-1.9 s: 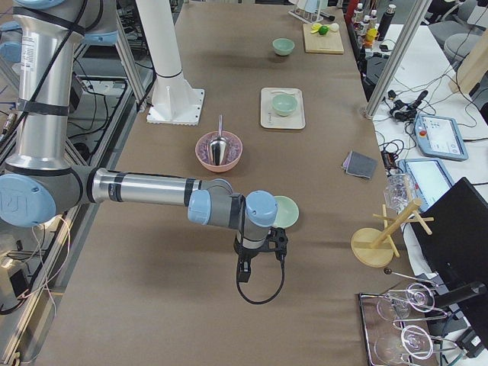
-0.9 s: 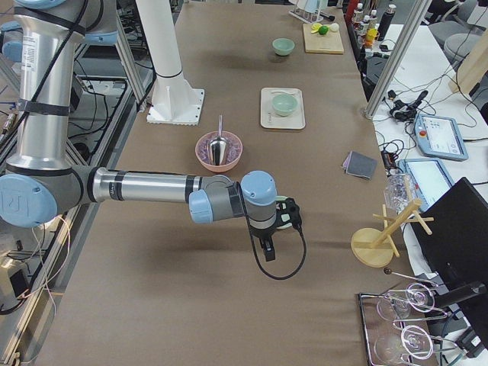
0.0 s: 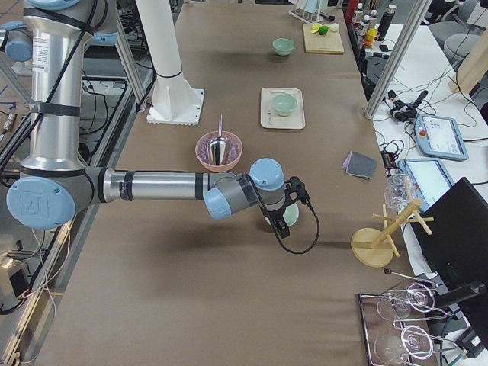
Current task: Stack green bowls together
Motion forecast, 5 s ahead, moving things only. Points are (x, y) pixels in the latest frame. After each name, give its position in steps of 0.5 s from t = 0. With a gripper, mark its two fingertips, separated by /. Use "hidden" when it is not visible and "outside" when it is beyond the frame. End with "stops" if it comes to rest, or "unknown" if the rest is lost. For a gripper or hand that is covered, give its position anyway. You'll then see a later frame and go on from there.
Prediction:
light green bowl: (284, 47) (284, 47) (284, 47) (284, 47) (284, 47) (284, 46) (284, 45) (281, 58) (281, 76) (281, 93) (282, 96)
robot's left gripper: outside/(278, 2) (286, 15)/(280, 20) (286, 34)/(283, 40) (286, 38)/(283, 42) (285, 39)/(283, 43) (285, 41)/(285, 41) (286, 39)/(286, 39) (277, 52)/(277, 52) (277, 72)/(277, 72) (281, 85)/(281, 85) (284, 89)/(284, 89)

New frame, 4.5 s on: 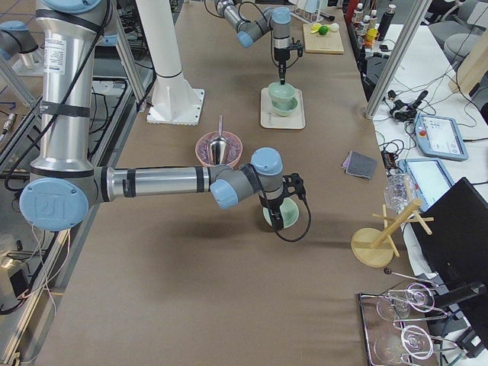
light green bowl: (281, 92) (282, 95) (283, 99) stops

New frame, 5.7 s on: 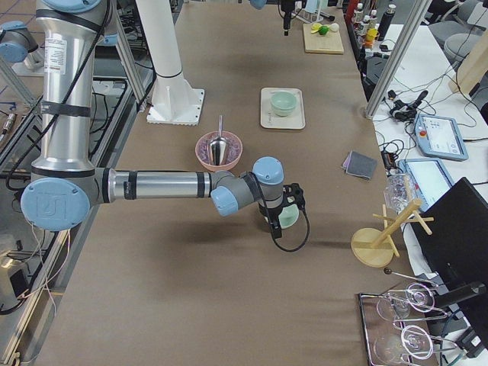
light green bowl: (281, 212) (281, 212) (281, 212) (282, 212) (283, 212) (285, 204) (292, 168) (299, 128) (296, 110) (290, 96) (287, 92)
robot's left gripper: (286, 30)/(284, 36) (281, 17)/(282, 21) (278, 14)/(280, 19) stops
robot's right gripper: (270, 214)/(276, 235) (278, 216)/(283, 237) (282, 217)/(284, 235) (282, 226)/(282, 238) (283, 227)/(283, 231) (286, 220)/(286, 221) (296, 186)/(296, 187) (299, 141)/(299, 142) (296, 112)/(296, 112) (287, 100)/(287, 101) (284, 101)/(283, 102)

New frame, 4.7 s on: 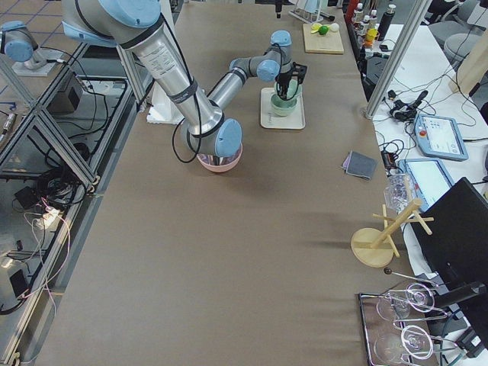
light green bowl: (287, 90) (286, 94) (284, 98) (283, 100) (283, 100) (283, 100) (283, 100) (283, 100) (283, 100) (283, 100) hidden
robot's left gripper: (275, 13)/(276, 18) (275, 13)/(276, 18) (275, 13)/(276, 18) (275, 13)/(276, 18) (275, 13)/(276, 18) (275, 13)/(276, 18) (275, 13)/(276, 18) (275, 13)/(276, 18) (274, 13)/(276, 18) (273, 9)/(273, 16) outside
robot's right gripper: (284, 99)/(284, 100) (283, 103)/(283, 104) (281, 106)/(280, 107) (280, 107)/(280, 108) (280, 107)/(280, 108) (280, 107)/(280, 108) (280, 108)/(280, 108) (281, 106)/(280, 110) (284, 97)/(281, 110) (288, 105)/(287, 119) (291, 128)/(293, 143)

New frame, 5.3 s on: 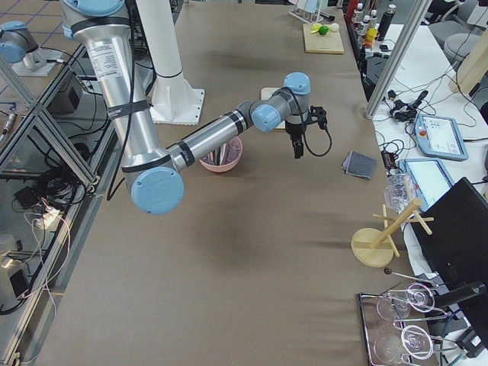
robot's right gripper: (293, 141)/(297, 158) (286, 188)/(291, 210) (254, 233)/(254, 259) (247, 242)/(245, 268) (249, 231)/(246, 257) (248, 227)/(247, 251) (247, 225)/(246, 249) (246, 224)/(246, 248) (245, 221)/(245, 244) stops

